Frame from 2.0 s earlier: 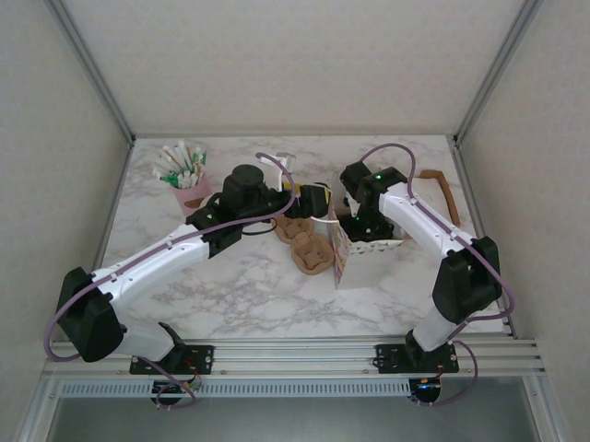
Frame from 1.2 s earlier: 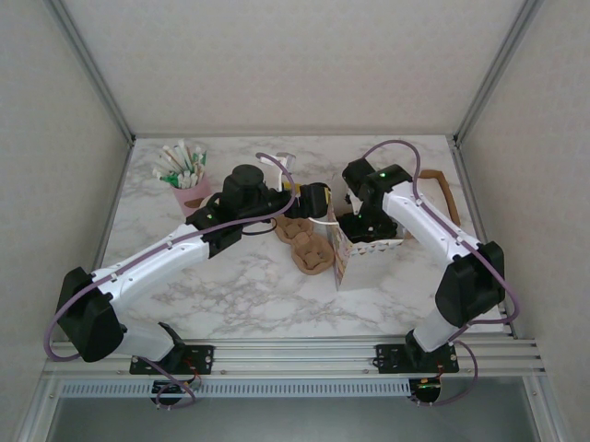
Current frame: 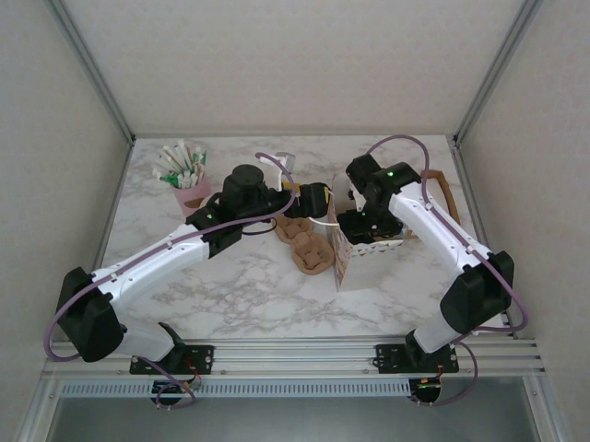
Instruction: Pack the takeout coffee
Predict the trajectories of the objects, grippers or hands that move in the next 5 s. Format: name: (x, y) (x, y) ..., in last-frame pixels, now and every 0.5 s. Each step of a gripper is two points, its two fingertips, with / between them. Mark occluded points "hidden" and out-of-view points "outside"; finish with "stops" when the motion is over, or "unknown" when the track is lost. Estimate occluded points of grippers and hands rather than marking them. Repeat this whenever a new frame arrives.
robot's left gripper: (301, 186)/(326, 190) (300, 185)/(325, 189) (297, 182)/(322, 187) (294, 182)/(319, 188) (287, 183)/(311, 190) (280, 186)/(304, 197) (276, 183)/(299, 195) (281, 183)/(304, 193) (286, 186)/(309, 197) (286, 194)/(310, 204) (271, 188)/(298, 195)
robot's right gripper: (345, 240)/(378, 235) (346, 238)/(378, 233) (346, 235)/(380, 231) (348, 233)/(382, 229) (351, 228)/(385, 224) (354, 228)/(387, 223) (359, 231)/(393, 223) (359, 229)/(393, 222) (356, 224)/(391, 219) (356, 228)/(390, 227) (380, 218)/(418, 219)

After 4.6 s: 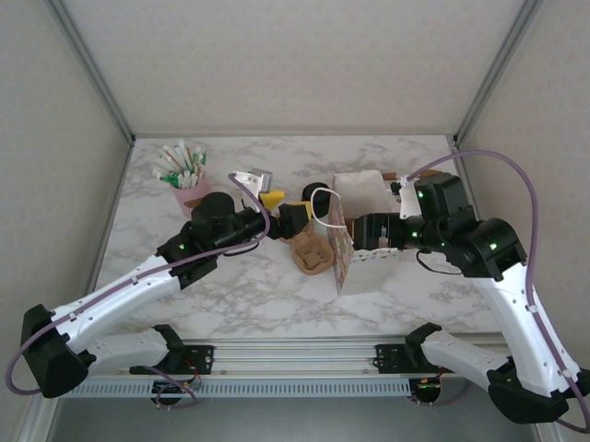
green wrapped straw: (186, 177) hidden hidden hidden (186, 177) hidden hidden hidden (186, 172) (187, 165) (207, 147)
robot's left gripper: (284, 194)/(309, 204) (268, 185)/(297, 192) (236, 158)/(269, 156) (182, 153)/(215, 142) (172, 156)/(193, 146) (179, 159)/(192, 154) (184, 166)/(193, 163) (186, 166)/(189, 165) (184, 162)/(185, 162) (179, 152)/(180, 152) (188, 124)/(188, 124)
robot's right gripper: (357, 228)/(392, 227) (390, 212)/(430, 214) (413, 172)/(458, 181) (405, 139)/(437, 156) (336, 119)/(357, 126) (280, 141)/(296, 142) (276, 145)/(292, 145) (276, 146)/(292, 145) (276, 146)/(292, 146) (275, 146)/(294, 146) (283, 147)/(310, 146)

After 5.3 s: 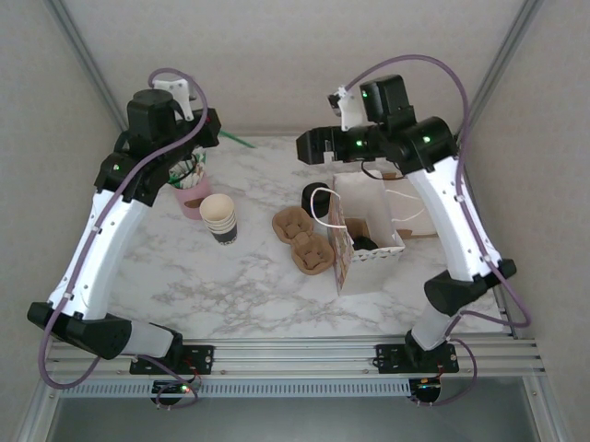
green wrapped straw: (227, 134) (277, 137) (332, 160) (353, 178) (357, 191) hidden hidden hidden hidden hidden hidden
robot's left gripper: (215, 114)/(215, 114) (266, 114)/(266, 114) (329, 135)/(330, 136) (356, 160)/(357, 160) (364, 170)/(365, 171) (354, 165)/(365, 168) (343, 162)/(370, 170) (297, 148)/(331, 159) (266, 151)/(295, 151) (272, 155)/(298, 153) (288, 162)/(312, 160)
robot's right gripper: (299, 150)/(331, 147) (350, 158)/(388, 157) (383, 165)/(424, 170) (388, 178)/(428, 184) (387, 185)/(425, 192) (383, 189)/(420, 196) (380, 188)/(416, 195) (399, 161)/(436, 174) (433, 166)/(460, 184) (418, 187)/(433, 197) (404, 191)/(417, 199)

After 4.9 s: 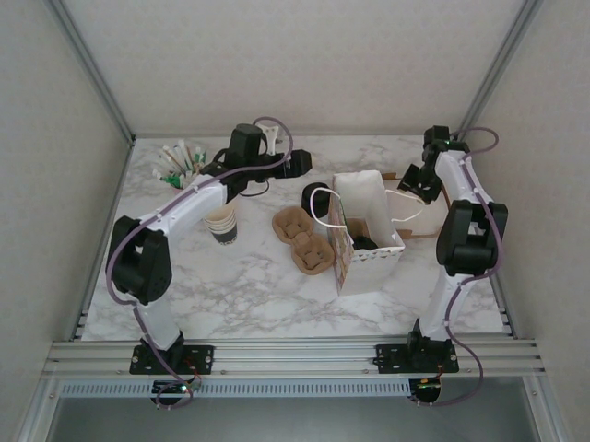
white paper napkin: (417, 205) (417, 205) (417, 205) (417, 205) (419, 202) (419, 201) (423, 193) (428, 179) (445, 151) (431, 132) (384, 154)
robot's left gripper: (285, 163)/(310, 160) (293, 164)/(317, 161) (299, 163)/(322, 161) (305, 164)/(328, 162) (310, 167)/(333, 166) (311, 168)/(335, 168) (312, 169)/(336, 169) (305, 157)/(330, 158) (291, 150)/(316, 154) (286, 153)/(311, 165) (277, 160)/(301, 174)
robot's right gripper: (405, 192)/(418, 199) (399, 196)/(411, 203) (398, 203)/(409, 209) (402, 204)/(406, 206) (405, 196)/(408, 197) (407, 195)/(409, 196) (409, 194)/(409, 194) (424, 174)/(424, 174) (451, 151)/(451, 151) (446, 135)/(446, 135) (391, 158)/(391, 158)

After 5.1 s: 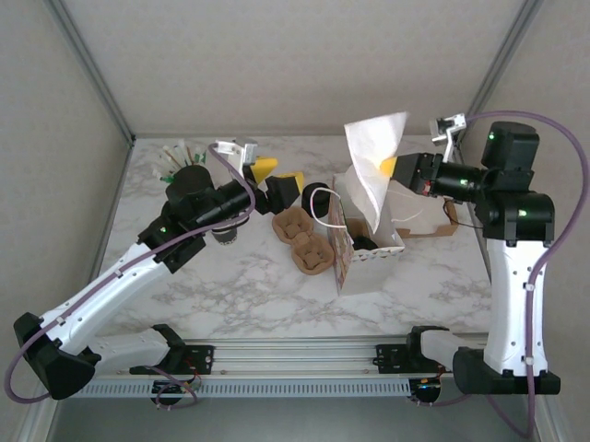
white paper napkin: (374, 163) (359, 188) (362, 186) (367, 182) (362, 189) (359, 197) (359, 204) (360, 210) (364, 214) stops
robot's left gripper: (277, 161)/(301, 174) (278, 162)/(302, 175) (281, 164)/(305, 176) (290, 176)/(311, 184) (307, 193)/(314, 196) stops
robot's right gripper: (383, 167)/(383, 167) (369, 190)/(369, 190) (374, 187)/(374, 187) (379, 185)/(379, 185) (373, 192)/(373, 192) (361, 206)/(361, 206) (362, 211)/(362, 211) (370, 213)/(370, 213) (369, 217)/(369, 217) (370, 217)/(370, 217) (362, 220)/(362, 220)

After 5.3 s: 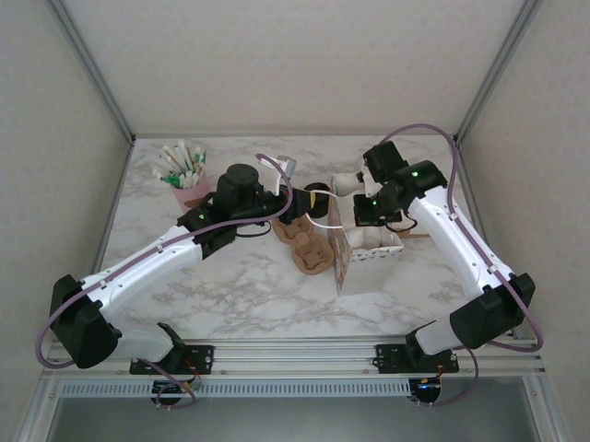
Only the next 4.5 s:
robot's left gripper: (310, 194)/(314, 196) (309, 192)/(316, 194) (307, 191)/(317, 194) (304, 187)/(316, 191) (304, 185)/(316, 189) (301, 183)/(316, 188) (300, 181)/(318, 187) (286, 182)/(308, 194) (286, 183)/(308, 194) (277, 186)/(303, 197)
robot's right gripper: (361, 221)/(361, 221) (360, 221)/(360, 221) (357, 221)/(364, 221) (357, 219)/(369, 219) (356, 220)/(368, 220) (354, 220)/(369, 220) (358, 211)/(374, 211) (359, 204)/(383, 204) (351, 207)/(385, 205) (356, 209)/(390, 206)

